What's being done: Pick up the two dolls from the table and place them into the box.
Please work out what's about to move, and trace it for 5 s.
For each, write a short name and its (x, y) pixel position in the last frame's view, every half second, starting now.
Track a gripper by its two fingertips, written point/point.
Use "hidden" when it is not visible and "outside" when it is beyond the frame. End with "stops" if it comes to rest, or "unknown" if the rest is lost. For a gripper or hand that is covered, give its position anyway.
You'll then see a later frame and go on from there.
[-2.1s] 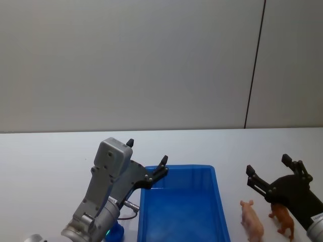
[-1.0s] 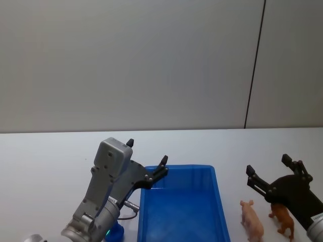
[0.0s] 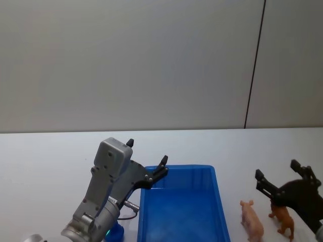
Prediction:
brown toy lion: (282, 215) (282, 215) (282, 215) (282, 214) (281, 208) (278, 192) (251, 186) (218, 183) (182, 215) (174, 225) (174, 225)
robot's right gripper: (257, 173)/(291, 163) (270, 188)/(303, 180) (271, 206)/(303, 199) (266, 216)/(293, 210) (273, 218)/(284, 215) (272, 197)/(283, 195) (248, 184)/(258, 180) (209, 188)/(219, 183) (190, 194)/(209, 183) (202, 189)/(230, 176) (231, 193)/(262, 183)

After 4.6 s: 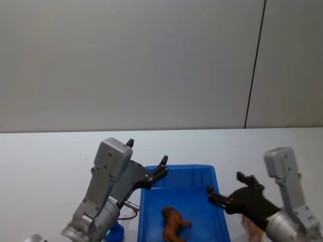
pink toy pig: (252, 221) (252, 221) (252, 221) (251, 221) (250, 216) (245, 196) (221, 183) (201, 199) (197, 213) stops
robot's left gripper: (131, 142)/(163, 158) (131, 142)/(163, 158) (131, 142)/(163, 158) (131, 142)/(163, 158) (131, 142)/(163, 158) (131, 142)/(163, 158) (131, 142)/(163, 158) (131, 142)/(163, 158) (131, 142)/(163, 158) (131, 142)/(163, 158) (116, 149)/(149, 164)
robot's right gripper: (208, 188)/(237, 175) (235, 196)/(266, 186) (238, 217)/(269, 208) (234, 230)/(258, 222) (242, 226)/(254, 223) (241, 204)/(253, 200) (215, 188)/(226, 183) (191, 186)/(211, 176) (201, 185)/(231, 174) (226, 184)/(258, 176) (234, 184)/(268, 177)

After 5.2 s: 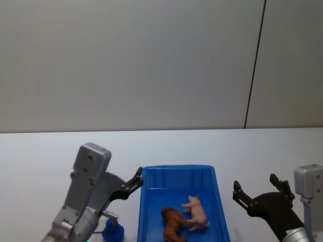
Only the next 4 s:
small blue toy: (113, 231) (113, 231) (113, 231) (113, 231) (112, 229) (117, 222) (137, 214) (158, 207) (174, 201)
robot's left gripper: (105, 156)/(138, 170) (85, 182)/(117, 193) (86, 202)/(117, 213) (97, 213)/(124, 224) (106, 219)/(120, 225) (110, 210)/(117, 213) (120, 184)/(126, 187) (155, 162)/(163, 167) (175, 148)/(197, 164)

